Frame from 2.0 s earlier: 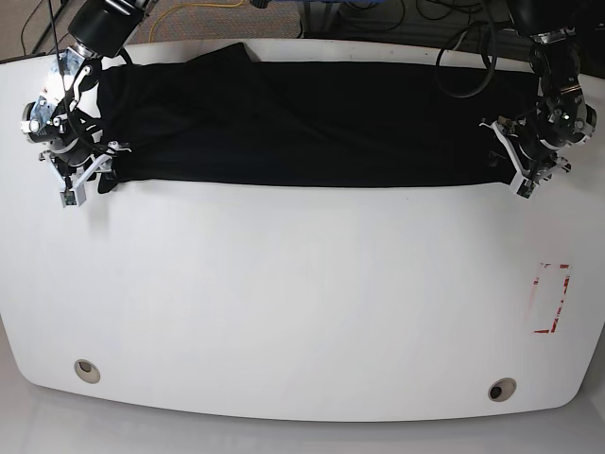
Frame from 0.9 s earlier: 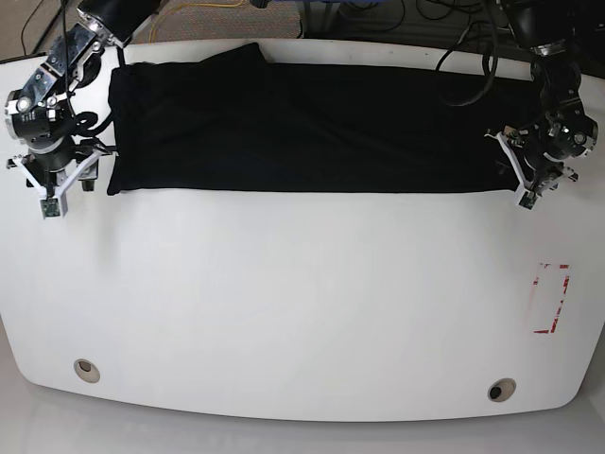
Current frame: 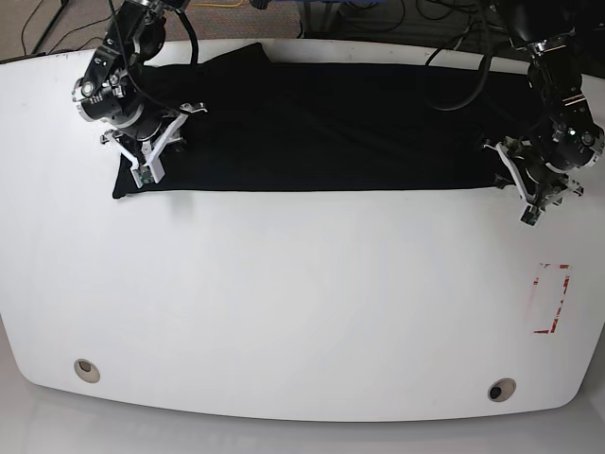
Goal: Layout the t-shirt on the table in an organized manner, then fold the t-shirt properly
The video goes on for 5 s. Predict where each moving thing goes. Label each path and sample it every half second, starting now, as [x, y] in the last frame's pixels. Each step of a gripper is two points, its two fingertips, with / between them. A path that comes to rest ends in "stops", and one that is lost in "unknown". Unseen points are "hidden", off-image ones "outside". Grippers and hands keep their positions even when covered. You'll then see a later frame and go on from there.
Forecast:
black t-shirt: [327, 127] [330, 128] [331, 129] [331, 130] [331, 130] [331, 130] [327, 133] [308, 138] [288, 137] [281, 136] [279, 136]
robot's left gripper: [521, 202]/[500, 192] [576, 205]/[544, 200] [567, 159]/[541, 158] [558, 131]/[533, 131] [543, 147]/[518, 146] [517, 152]/[509, 151] [520, 155]/[515, 154] [443, 168]/[439, 165] [382, 176]/[378, 172] [367, 174]/[364, 171] [356, 173]/[353, 169]
robot's right gripper: [183, 150]/[173, 152] [192, 147]/[189, 148] stops

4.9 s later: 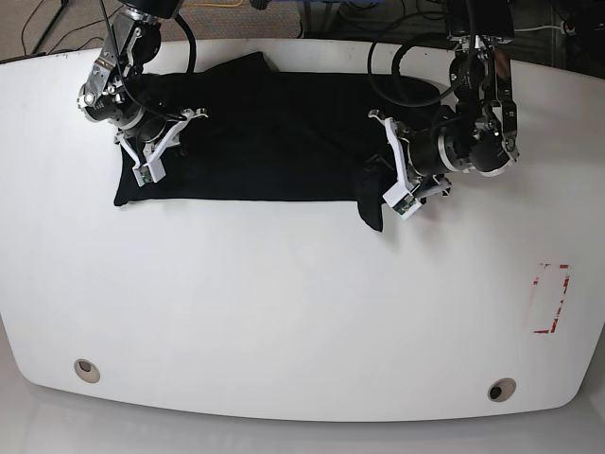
robot's left gripper: [362, 174]/[358, 171] [348, 169]/[344, 164] [349, 172]/[335, 157] [319, 178]/[303, 152] [407, 237]/[386, 217] [454, 239]/[434, 229] [412, 224]/[397, 215] [396, 208]/[382, 194] [368, 174]/[357, 154] [324, 150]/[319, 127] [378, 199]/[365, 181]

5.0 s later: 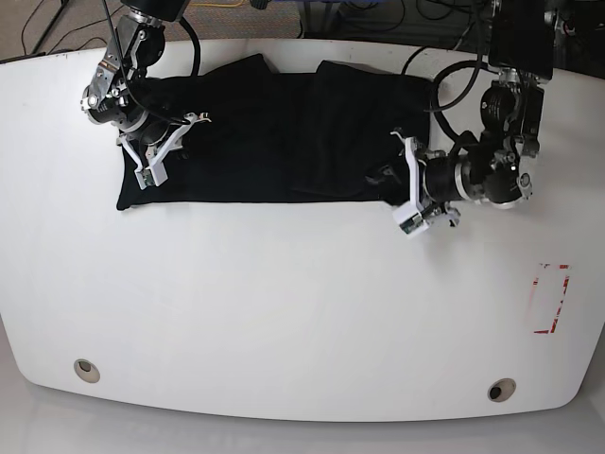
black t-shirt: [276, 135] [276, 135] [274, 133] [273, 129] [274, 128] [274, 128] [270, 132] [268, 137] [272, 139] [285, 142] [291, 144]
robot's left gripper: [378, 199]/[365, 181] [389, 170]/[376, 151] [388, 136]/[377, 118] [364, 126]/[355, 104] [399, 158]/[386, 138] [389, 130]/[378, 110] [390, 134]/[386, 127] [394, 147]/[390, 141] [406, 150]/[402, 144] [425, 155]/[420, 150] [427, 156]/[422, 150]
robot's right gripper: [194, 153]/[191, 154] [194, 153]/[191, 154] [194, 153]/[191, 154] [194, 153]/[191, 154] [194, 153]/[191, 154] [194, 153]/[191, 154] [194, 153]/[190, 154] [193, 158]/[188, 159] [172, 180]/[142, 183] [143, 173]/[120, 169] [152, 163]/[133, 156]

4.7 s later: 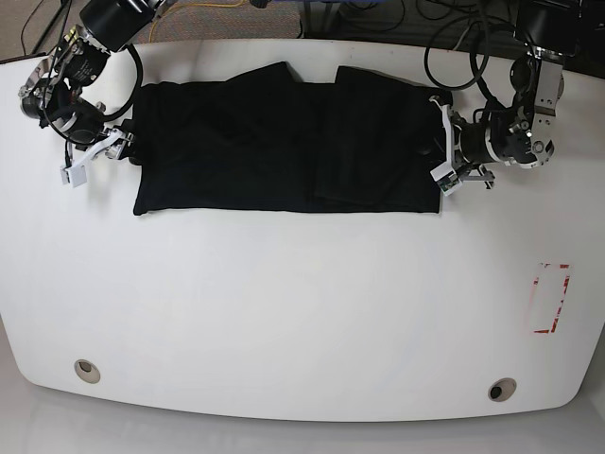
black t-shirt: [291, 144] [291, 144] [291, 144] [287, 156] [281, 171] [278, 183] [284, 186] [293, 186] [295, 186] [294, 187] [296, 191]
robot's left gripper: [426, 156]/[422, 150] [427, 156]/[422, 150] [427, 156]/[422, 150] [423, 159]/[419, 153] [389, 182]/[385, 176] [364, 188]/[359, 182] [351, 185]/[347, 180] [351, 185]/[346, 180] [350, 185]/[346, 179] [350, 185]/[345, 179] [350, 191]/[341, 181]
robot's right gripper: [145, 166]/[124, 160] [165, 165]/[146, 159] [189, 171]/[171, 166] [161, 167]/[160, 167] [167, 195]/[165, 195] [217, 213]/[215, 214] [265, 225]/[264, 226] [305, 228]/[304, 229] [324, 221]/[319, 225] [342, 213]/[306, 245] [296, 204]/[259, 232]

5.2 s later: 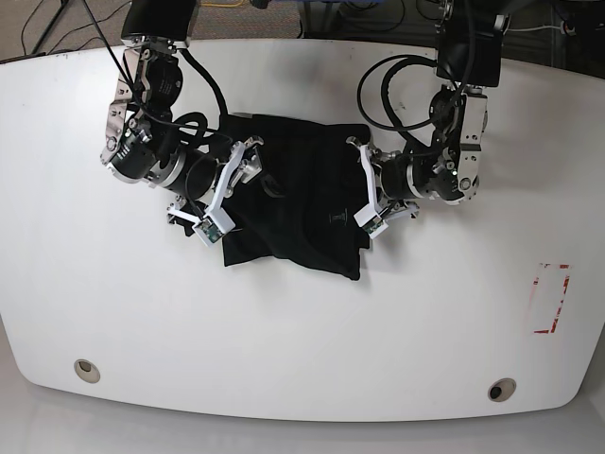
black t-shirt: [297, 194] [312, 198] [324, 201] [325, 201] [325, 201] [325, 201] [325, 201] [325, 201] [325, 201] [330, 199] [335, 196]
robot's left gripper: [351, 196]/[339, 184] [379, 212]/[360, 199] [408, 236]/[384, 219] [534, 290]/[505, 278] [474, 254]/[449, 234] [551, 232]/[523, 221] [594, 231]/[566, 223] [594, 225]/[566, 217] [592, 223]/[564, 215] [592, 224]/[564, 215] [579, 225]/[552, 215]
robot's right gripper: [280, 197]/[244, 225] [275, 181]/[241, 207] [280, 183]/[248, 207] [280, 189]/[248, 212] [285, 205]/[254, 228] [375, 182]/[348, 216] [400, 180]/[375, 217] [401, 160]/[378, 192] [395, 174]/[393, 176] [398, 186]/[396, 188] [416, 174]/[414, 176]

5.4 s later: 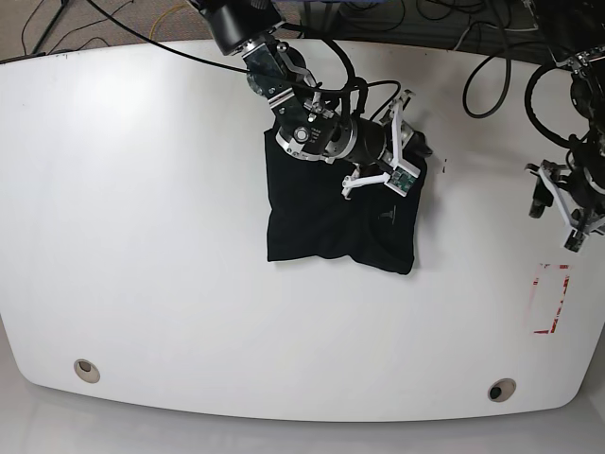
black t-shirt: [343, 191] [343, 191] [343, 191] [343, 190] [342, 188] [335, 190] [329, 192] [325, 193] [326, 191] [331, 188] [337, 189]
robot's left gripper: [558, 235]/[530, 220] [506, 245]/[478, 230] [412, 229]/[391, 212] [376, 182]/[368, 173] [388, 172]/[381, 165] [385, 199]/[379, 191] [352, 238]/[347, 228] [358, 230]/[352, 219] [360, 172]/[355, 163] [367, 189]/[362, 181] [389, 202]/[383, 194]
robot's right gripper: [426, 159]/[414, 175] [386, 188]/[359, 216] [311, 241]/[290, 258] [281, 247]/[273, 252] [276, 226]/[269, 231] [253, 188]/[245, 192] [247, 186]/[238, 191] [245, 232]/[236, 237] [257, 222]/[249, 226] [267, 182]/[259, 186] [292, 165]/[284, 170]

